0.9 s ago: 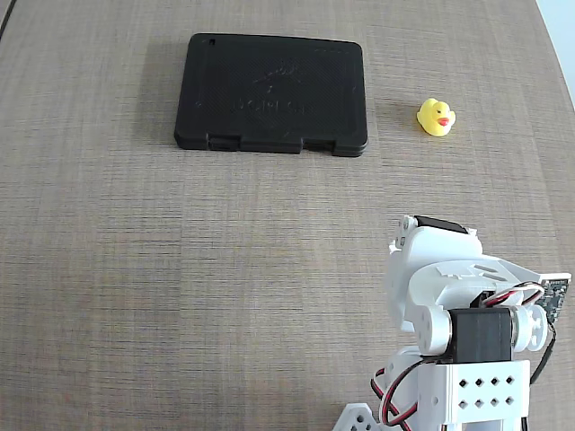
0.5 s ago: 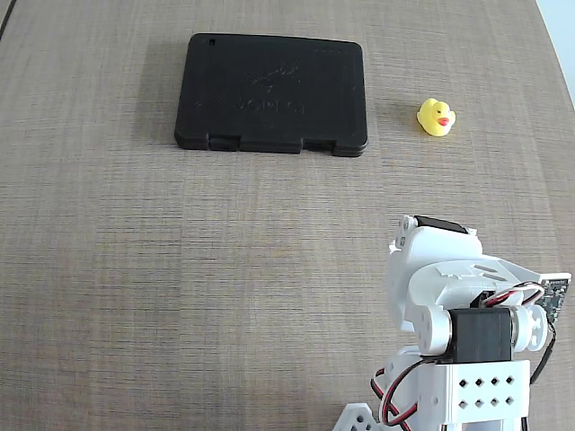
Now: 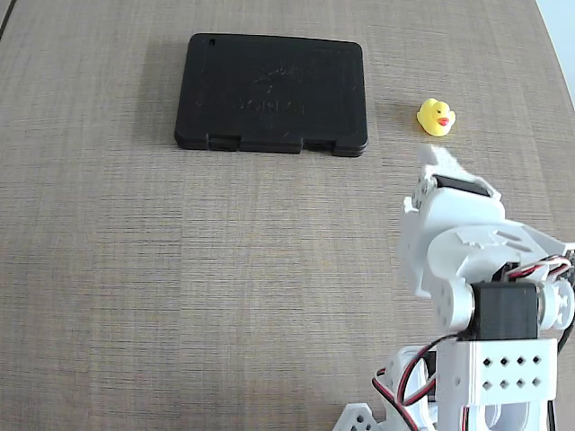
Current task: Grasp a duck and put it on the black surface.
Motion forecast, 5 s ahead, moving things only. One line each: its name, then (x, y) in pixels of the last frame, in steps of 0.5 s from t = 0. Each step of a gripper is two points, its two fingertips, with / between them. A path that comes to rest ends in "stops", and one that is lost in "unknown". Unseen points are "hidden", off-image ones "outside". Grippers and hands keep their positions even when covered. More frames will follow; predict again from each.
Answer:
yellow rubber duck: (437, 118) hidden (437, 118) (437, 118) (431, 134) (357, 83) (287, 55) (272, 78) (270, 84) stops
gripper: (412, 194)/(423, 164) (403, 128)/(415, 72) (436, 141)/(448, 100) (430, 154)/(442, 116) (424, 146)/(427, 138) (410, 111)/(412, 105) (288, 66)/(287, 59) (274, 86)/(273, 73) (303, 86)/(301, 51) (402, 136)/(403, 135) (412, 220)/(412, 220)

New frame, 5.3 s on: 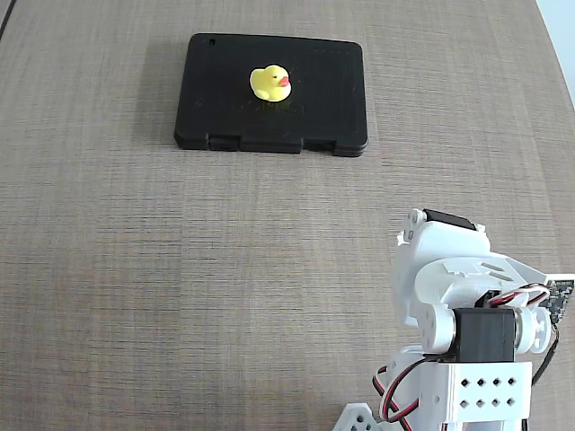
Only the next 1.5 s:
gripper: (408, 228)/(408, 228) (405, 254)/(405, 254) (397, 253)/(397, 253) (397, 253)/(397, 253)

